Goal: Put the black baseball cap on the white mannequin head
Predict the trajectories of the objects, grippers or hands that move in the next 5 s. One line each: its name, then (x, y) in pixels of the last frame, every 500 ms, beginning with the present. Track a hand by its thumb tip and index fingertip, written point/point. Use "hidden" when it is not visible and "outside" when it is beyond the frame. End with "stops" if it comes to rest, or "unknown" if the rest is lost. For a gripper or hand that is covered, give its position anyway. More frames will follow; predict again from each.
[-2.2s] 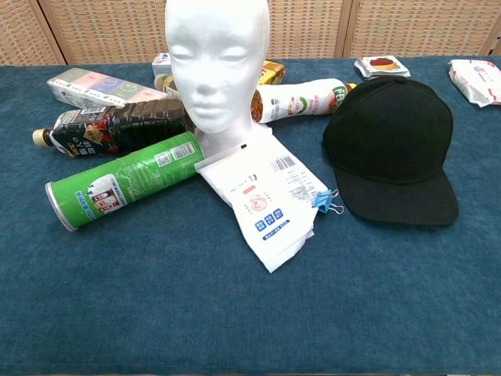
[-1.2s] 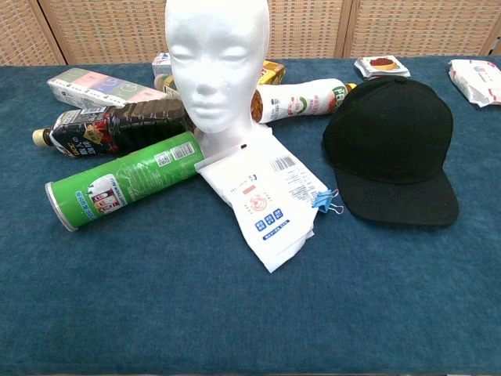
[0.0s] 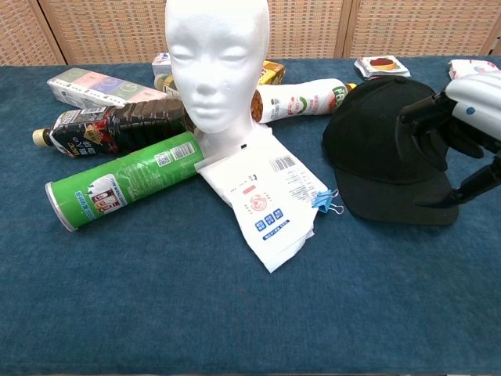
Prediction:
black baseball cap: (390, 150) (390, 150) (390, 150) (390, 150) (388, 138) (382, 111) (375, 87) (380, 78) (384, 74) (385, 70) (390, 40)
five-fingered robot hand: (415, 202)/(406, 161) (397, 217)/(389, 182) (393, 227)/(387, 197) (398, 227)/(391, 198) (401, 213)/(393, 180) (398, 175)/(389, 137) (393, 138)/(382, 101) (392, 120)/(386, 95) (392, 108)/(388, 89) (390, 102)/(390, 83) (393, 57)/(392, 45)

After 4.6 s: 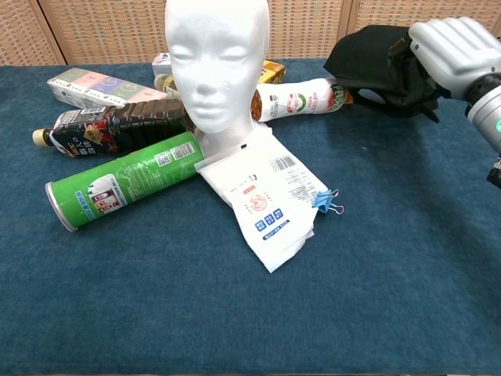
black baseball cap: (385, 69) (391, 33) (395, 4) hidden hidden (231, 0) (222, 0) (210, 1) (207, 6) (210, 10) (214, 16)
five-fingered robot hand: (389, 101)/(390, 81) (394, 46)/(393, 36) (398, 2)/(395, 0) outside outside (242, 0)/(240, 0) (231, 0)/(234, 0) (217, 20)/(228, 10) (224, 35)/(235, 17) (234, 40)/(248, 17) (242, 49)/(257, 18)

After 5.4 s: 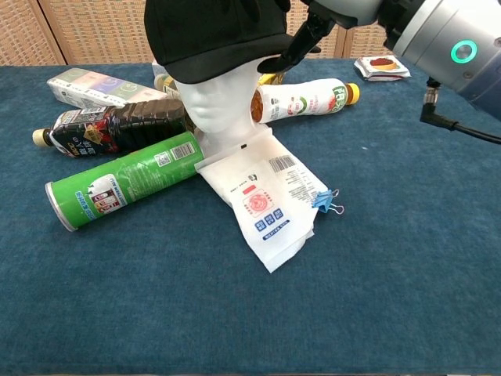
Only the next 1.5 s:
black baseball cap: (218, 26) (222, 36) (222, 42) (221, 45)
five-fingered robot hand: (258, 68)/(254, 20) (290, 77)/(266, 18) (353, 79)/(322, 21) (403, 77)/(392, 36)

